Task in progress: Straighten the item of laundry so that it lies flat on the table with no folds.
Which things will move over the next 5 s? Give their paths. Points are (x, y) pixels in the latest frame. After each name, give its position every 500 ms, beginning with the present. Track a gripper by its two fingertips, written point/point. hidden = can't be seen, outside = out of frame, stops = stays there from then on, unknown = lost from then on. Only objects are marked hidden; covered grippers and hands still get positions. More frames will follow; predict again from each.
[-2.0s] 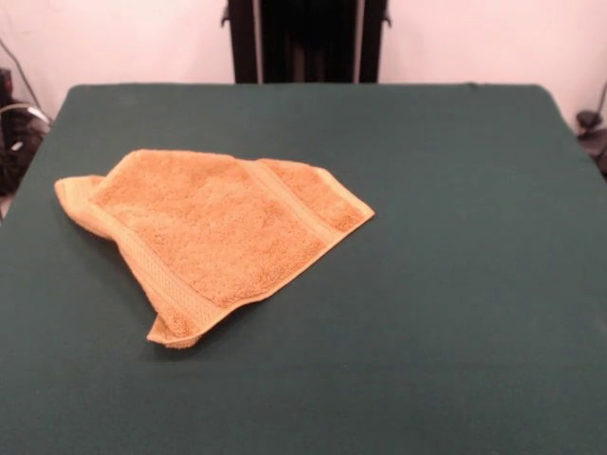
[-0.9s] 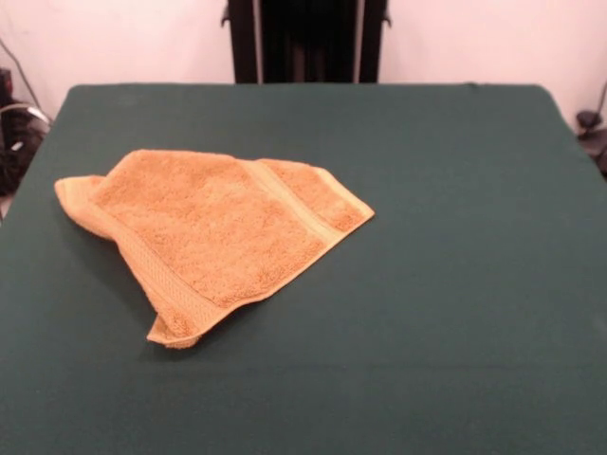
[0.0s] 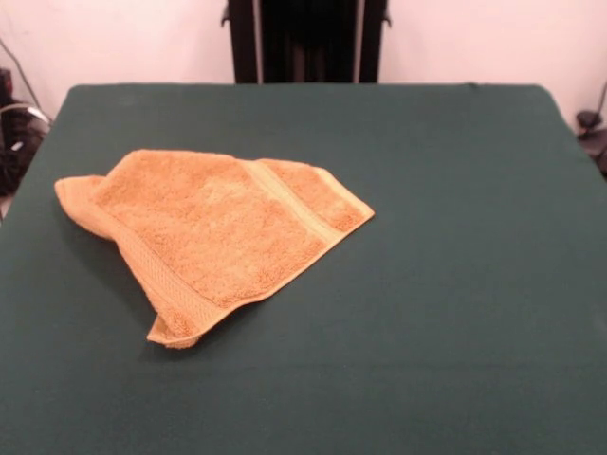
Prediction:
gripper: outside (30, 2)/outside (36, 44)/(12, 33) (81, 93)/(57, 84) (125, 102)/(97, 93) (129, 95)/(99, 86) (145, 107)/(115, 99) (194, 138)/(161, 132) (251, 149)/(217, 144) (271, 142)/(236, 136) (264, 116)/(227, 109)

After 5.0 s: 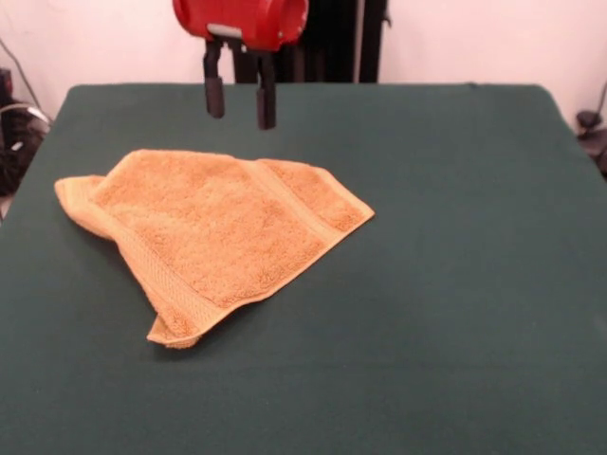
gripper: (264, 116)/(227, 108) (258, 107)/(231, 97) (231, 130)/(213, 115) (211, 158)/(198, 140) (202, 170)/(189, 151) (192, 169)/(180, 150) (203, 164)/(190, 146) (219, 156)/(206, 138) (209, 150)/(196, 132) (205, 148)/(193, 130) (199, 147)/(188, 129)

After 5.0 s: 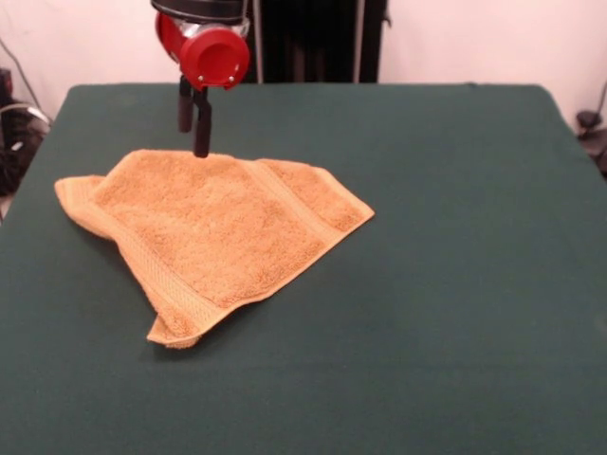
gripper: (199, 147)/(188, 129) (203, 148)/(191, 130) (166, 161)/(157, 143) (111, 185)/(108, 168) (157, 192)/(152, 174) (174, 191)/(169, 173) (189, 188)/(182, 170) (228, 147)/(218, 131) (185, 132)/(181, 115) (146, 128)/(147, 112) (175, 141)/(173, 124)

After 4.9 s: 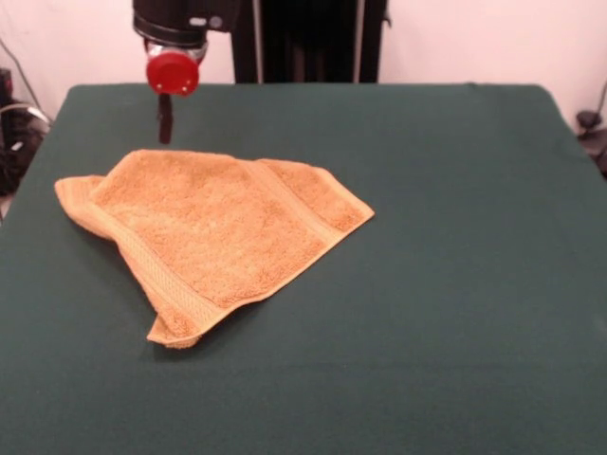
gripper: (169, 141)/(168, 124) (205, 139)/(199, 122) (199, 141)/(194, 123) (181, 155)/(179, 137) (198, 163)/(194, 144) (200, 163)/(196, 145) (198, 163)/(193, 144) (194, 161)/(189, 142) (188, 155)/(183, 136) (174, 145)/(170, 127) (155, 149)/(153, 131)

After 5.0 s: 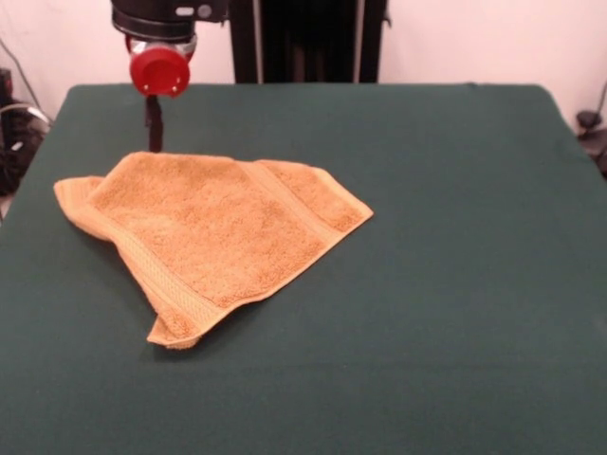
gripper: (155, 149)/(153, 131) (160, 154)/(157, 136) (164, 162)/(161, 145) (168, 164)/(164, 147) (162, 179)/(159, 162) (152, 198)/(149, 181) (162, 204)/(158, 187) (165, 209)/(162, 191) (179, 193)/(173, 176) (229, 116)/(220, 102) (233, 106)/(226, 93)

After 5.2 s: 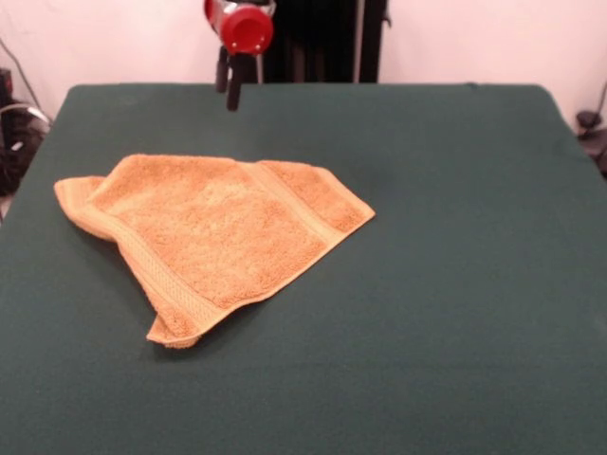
gripper: (234, 107)/(226, 94) (259, 120)/(249, 107) (299, 136)/(288, 122) (315, 134)/(302, 121) (328, 133)/(314, 120) (338, 134)/(323, 121) (339, 143)/(326, 129) (347, 145)/(333, 130) (341, 133)/(327, 118) (332, 124)/(318, 109) (318, 126)/(304, 112)

